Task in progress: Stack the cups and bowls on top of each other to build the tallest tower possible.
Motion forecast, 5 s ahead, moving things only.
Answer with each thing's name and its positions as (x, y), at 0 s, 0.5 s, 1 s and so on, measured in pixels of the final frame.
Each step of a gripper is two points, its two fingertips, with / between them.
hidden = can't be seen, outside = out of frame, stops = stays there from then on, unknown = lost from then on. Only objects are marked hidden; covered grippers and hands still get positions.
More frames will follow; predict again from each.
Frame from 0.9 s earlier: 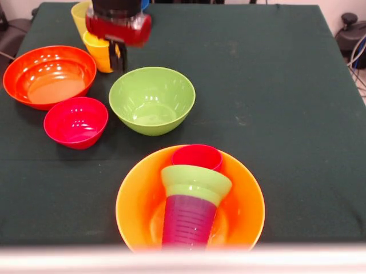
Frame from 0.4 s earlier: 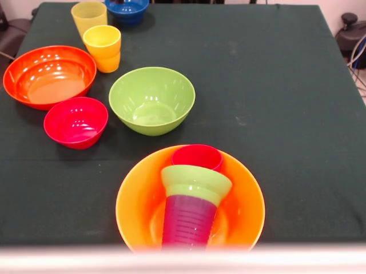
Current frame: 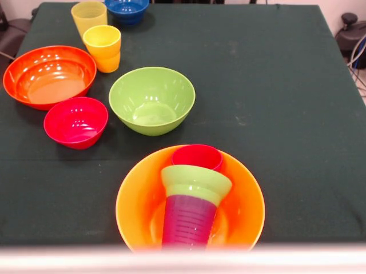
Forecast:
gripper: (117, 3)/(116, 2) (133, 29)/(109, 22) (133, 42)/(109, 36) (141, 53)/(119, 48) (150, 66)/(129, 61) (153, 72)/(133, 68) (150, 72)/(137, 70) (143, 71)/(143, 71) (147, 72)/(140, 70) (143, 51)/(122, 47) (134, 29)/(117, 25)

